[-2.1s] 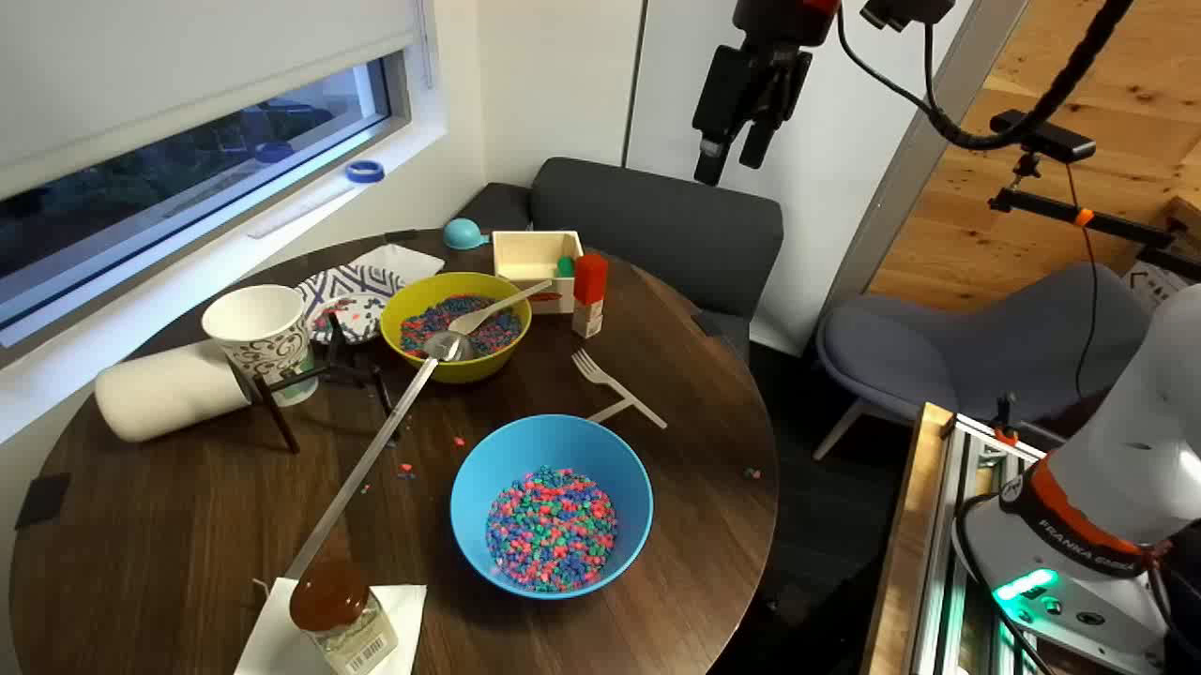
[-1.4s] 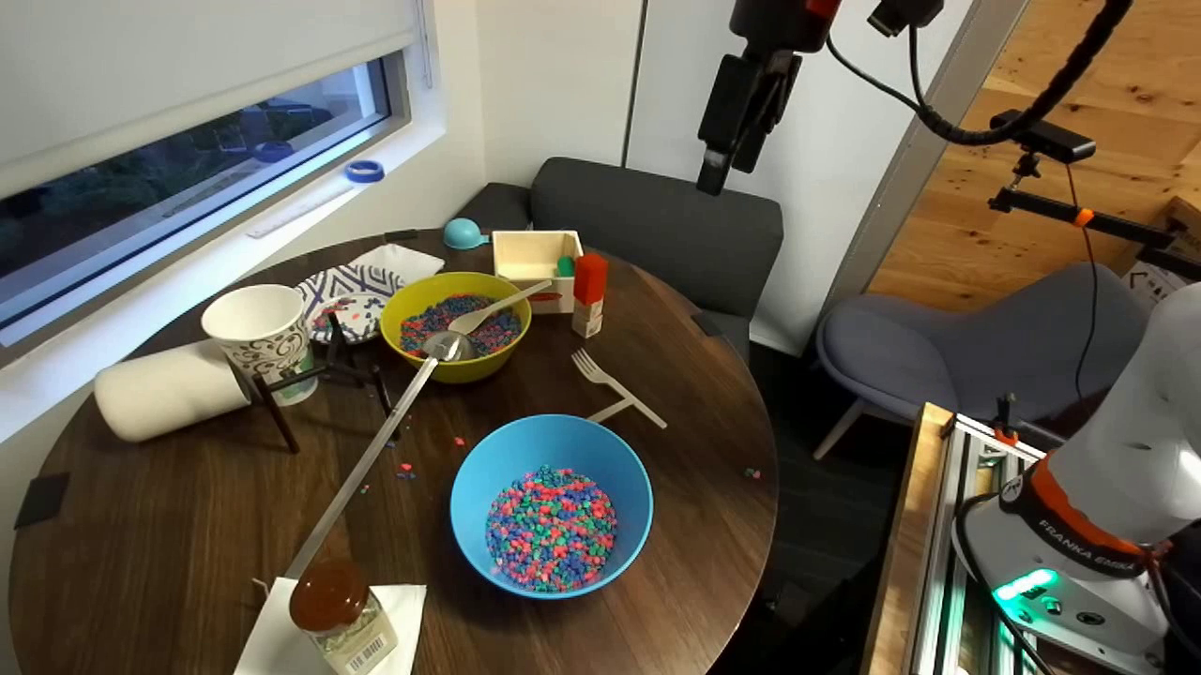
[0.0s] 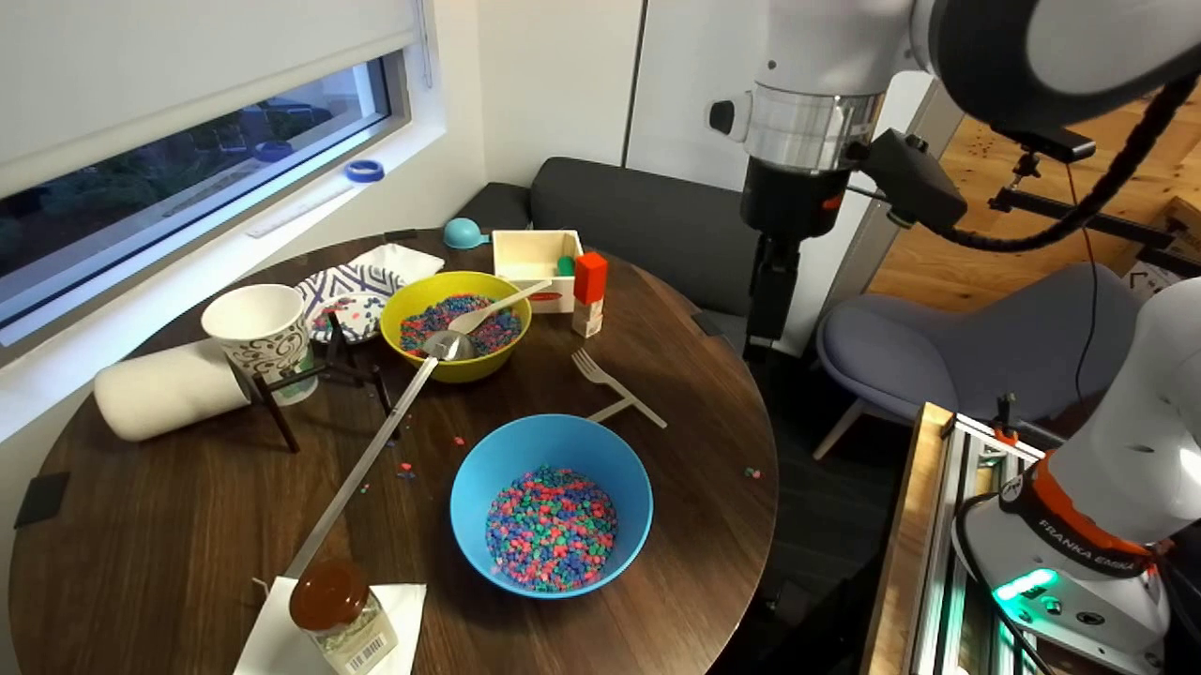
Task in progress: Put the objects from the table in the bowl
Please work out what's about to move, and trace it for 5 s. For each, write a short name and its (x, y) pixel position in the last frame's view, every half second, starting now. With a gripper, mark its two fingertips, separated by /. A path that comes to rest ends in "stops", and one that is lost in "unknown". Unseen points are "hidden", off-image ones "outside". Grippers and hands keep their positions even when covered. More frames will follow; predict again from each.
gripper: (760, 305)/(754, 357) (776, 341)/(770, 400) (780, 359)/(778, 418) (808, 383)/(807, 438) (802, 408)/(796, 461) (786, 426)/(778, 468) (765, 447)/(760, 467) (756, 463)/(750, 486) (767, 473)/(761, 492) stops

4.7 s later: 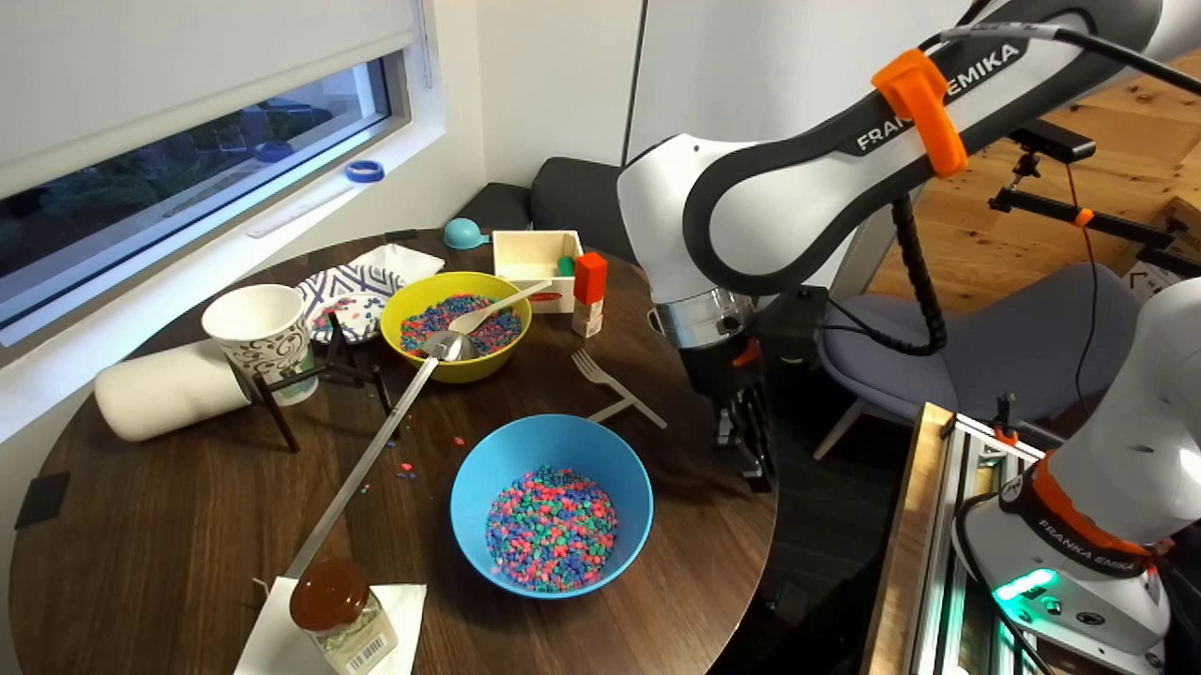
gripper: (767, 473)/(764, 488) (767, 472)/(762, 490) (767, 472)/(763, 489) (767, 471)/(764, 483) (766, 469)/(764, 476) (758, 468)/(757, 469) (733, 455)/(733, 455) (741, 454)/(741, 455) (765, 452)/(765, 453) (774, 406)/(769, 442) (762, 372)/(748, 429)

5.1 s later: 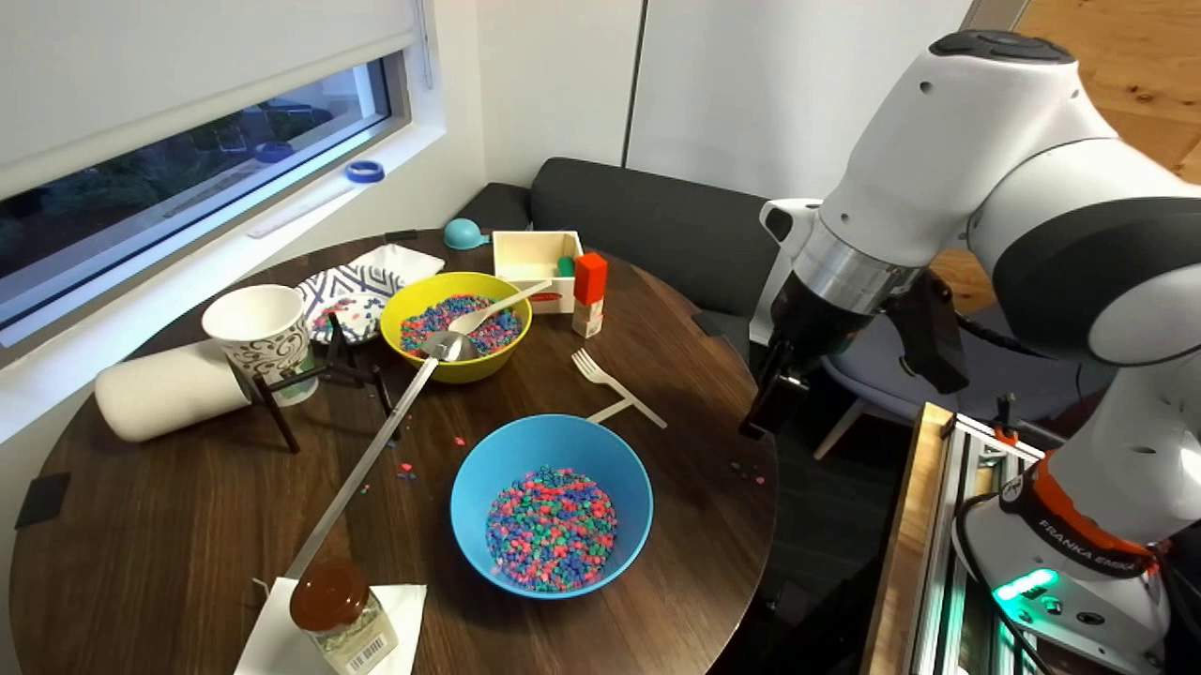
gripper: (762, 374)/(748, 431) (757, 401)/(746, 458) (746, 433)/(740, 473) (743, 446)/(741, 477) (739, 451)/(739, 477) (737, 458)/(738, 469) (737, 462)/(737, 465) (732, 445)/(732, 449) (681, 395)/(682, 398) (596, 433)/(597, 437) (550, 429)/(559, 469)

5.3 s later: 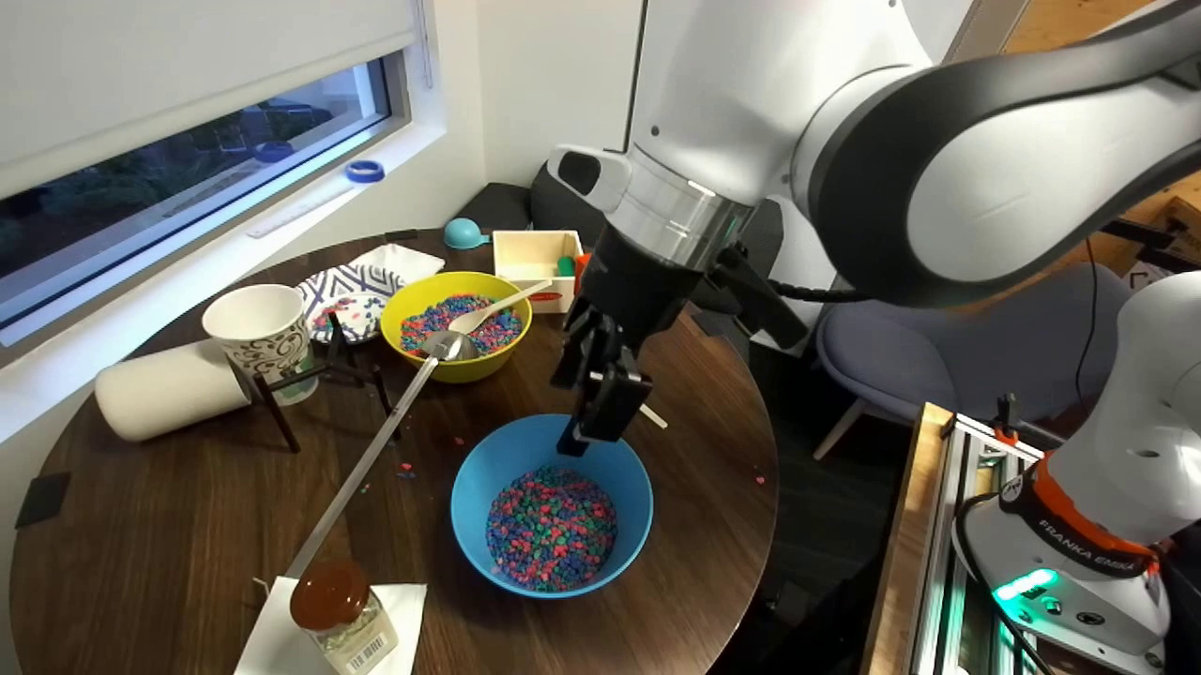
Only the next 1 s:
gripper: (557, 393)/(568, 452) (648, 277)/(630, 334) (707, 229)/(675, 274)

